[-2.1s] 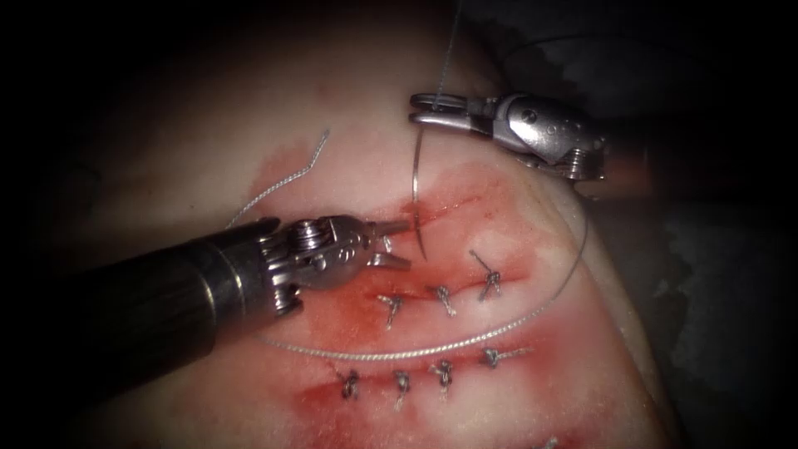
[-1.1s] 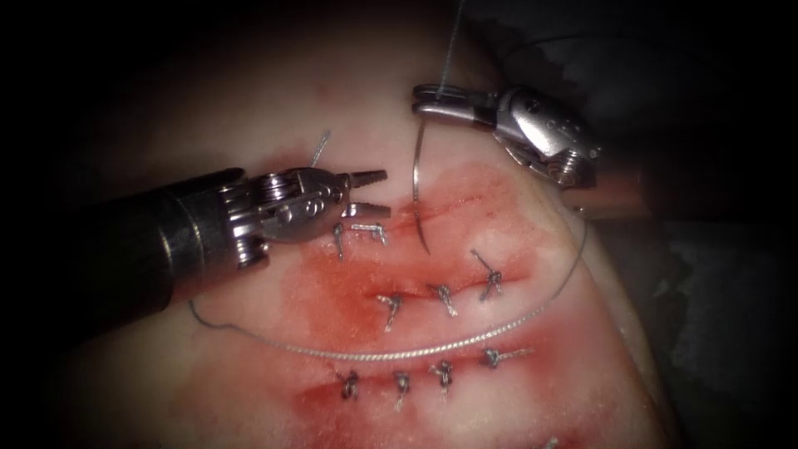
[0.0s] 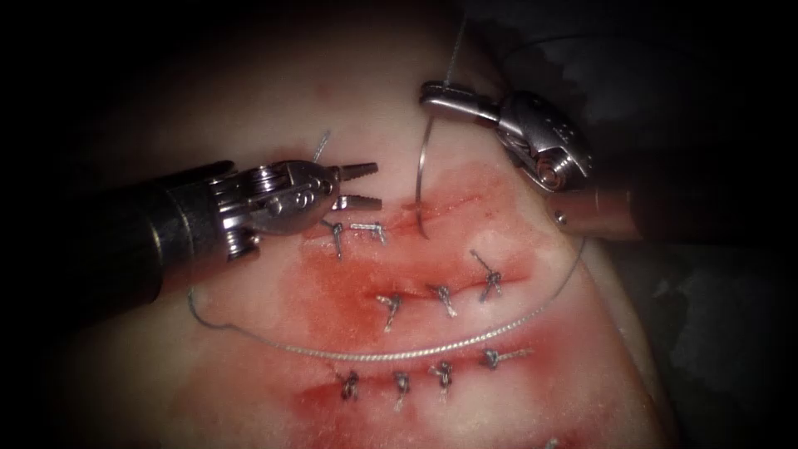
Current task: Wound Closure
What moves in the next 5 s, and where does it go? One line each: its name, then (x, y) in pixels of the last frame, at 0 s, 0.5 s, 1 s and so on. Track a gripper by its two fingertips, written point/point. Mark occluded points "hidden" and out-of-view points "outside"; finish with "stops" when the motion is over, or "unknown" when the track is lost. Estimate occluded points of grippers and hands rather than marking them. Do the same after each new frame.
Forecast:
curved suture needle: (423, 166) (423, 165) (421, 162) (430, 207) (440, 201) (416, 101) (402, 59) (409, 81) (411, 108) (438, 150) (456, 193)
braided suture thread: (405, 243) (405, 243) (405, 243) (407, 247) (408, 248) (409, 244) (409, 240) (409, 236) (409, 233) (412, 231) (417, 231)
left gripper: (378, 167)/(382, 205) (419, 190)/(414, 252) (434, 215)/(429, 233) (456, 222)/(457, 237) (467, 170)/(471, 182) outside outside outside (439, 157)/(434, 178) (449, 227)/(441, 245) (467, 273)/(458, 289)
right gripper: (421, 87)/(420, 102) (424, 86)/(421, 101) (421, 84)/(419, 99) (453, 74)/(422, 120) (473, 66)/(431, 128) (490, 55)/(441, 116) (512, 51)/(464, 109) (535, 55)/(495, 110) (539, 85)/(528, 118) (509, 169)/(519, 186) (487, 152)/(488, 167)

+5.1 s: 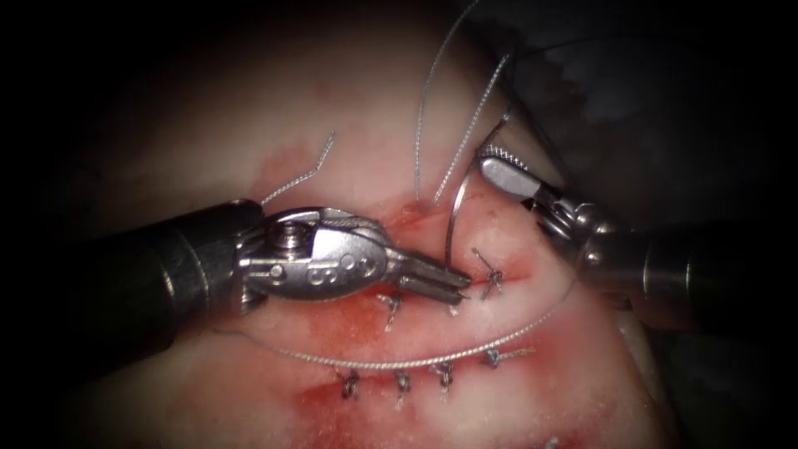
curved suture needle: (460, 202) (455, 209) (451, 213) (452, 214) (454, 204) (455, 181) (433, 142) (436, 146) (426, 205) (429, 207) (436, 173)
left gripper: (470, 282)/(461, 298) (469, 289)/(460, 305) (465, 292)/(456, 308) (469, 295)/(460, 312) (459, 234)/(452, 250) (420, 81)/(420, 94) (378, 165)/(377, 176) (407, 216)/(405, 227) (394, 201)/(393, 211) (401, 204)/(399, 214) (414, 211)/(412, 220)
right gripper: (483, 148)/(481, 163) (476, 151)/(477, 163) (477, 156)/(474, 166) (464, 154)/(465, 164) (463, 137)/(464, 149) (478, 104)/(473, 120) (473, 72)/(461, 90) (469, 82)/(460, 100) (423, 125)/(420, 143) (426, 128)/(422, 146) (436, 97)/(431, 116)

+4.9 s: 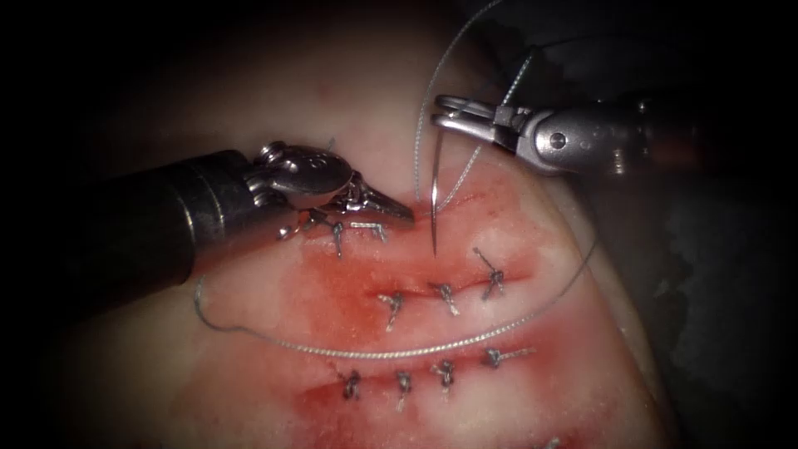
curved suture needle: (436, 176) (435, 160) (424, 151) (426, 150) (420, 145) (416, 147) (415, 158) stops
right gripper: (436, 100)/(431, 118) (433, 86)/(429, 105) (425, 77)/(420, 95) (428, 76)/(423, 94) (418, 67)/(416, 86) (409, 74)/(407, 92) (404, 90)/(401, 109) (399, 90)/(397, 109) (399, 87)/(398, 106) stops

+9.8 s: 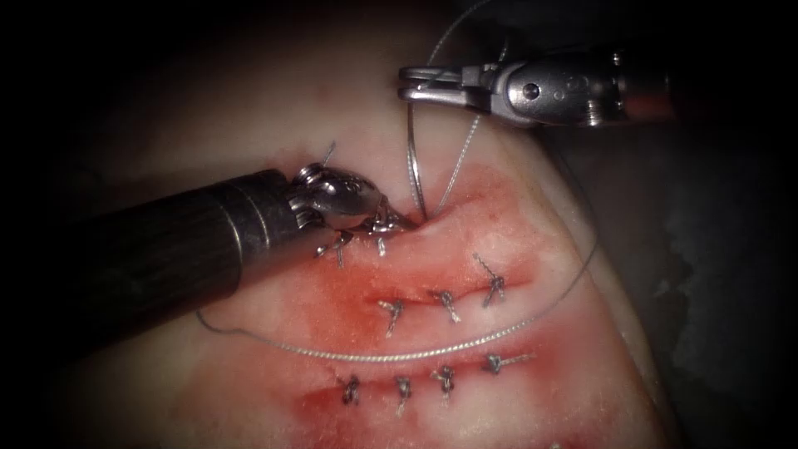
curved suture needle: (414, 151) (415, 156) (417, 159) (420, 154) (419, 155) (416, 158) (416, 160) stops
right gripper: (400, 74)/(399, 94) (402, 80)/(401, 100) (403, 84)/(403, 105) (405, 78)/(404, 98) (403, 80)/(402, 100) (402, 84)/(402, 104) (403, 88)/(403, 108) (402, 96)/(403, 116) (402, 101)/(403, 121) (402, 98)/(402, 118) (403, 94)/(402, 114)

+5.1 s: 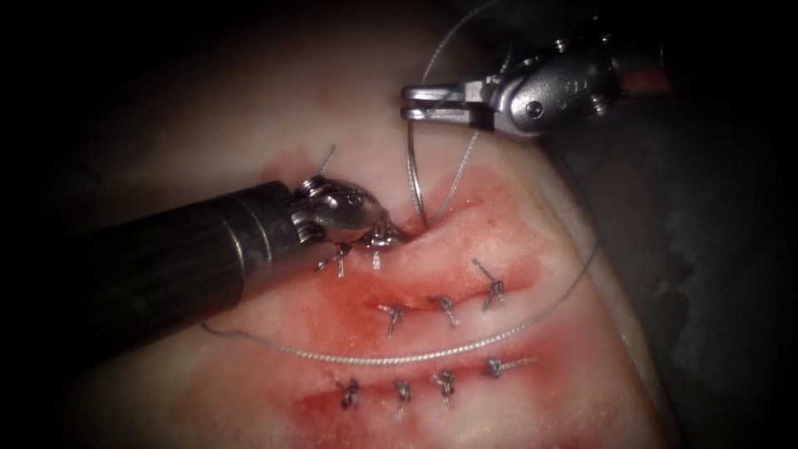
curved suture needle: (414, 165) (413, 170) (412, 175) (412, 180) (413, 185) (414, 186) (412, 187) (414, 197) (415, 205) (423, 201) (420, 197)
left gripper: (418, 238)/(414, 247) (418, 238)/(414, 247) (418, 239)/(414, 247) (419, 240)/(415, 248) (421, 242)/(417, 249) (421, 242)/(418, 249) (422, 244)/(419, 251) (426, 248)/(422, 255) (428, 249)/(424, 257) (416, 201)/(412, 213) (388, 158)/(393, 183)
right gripper: (403, 94)/(401, 114) (401, 100)/(399, 120) (399, 105)/(399, 125) (398, 109)/(398, 129) (399, 115)/(399, 135) (399, 115)/(399, 135) (395, 116)/(395, 137) (393, 126)/(394, 147) (393, 136)/(395, 156) (405, 130)/(407, 150) (407, 120)/(407, 138)

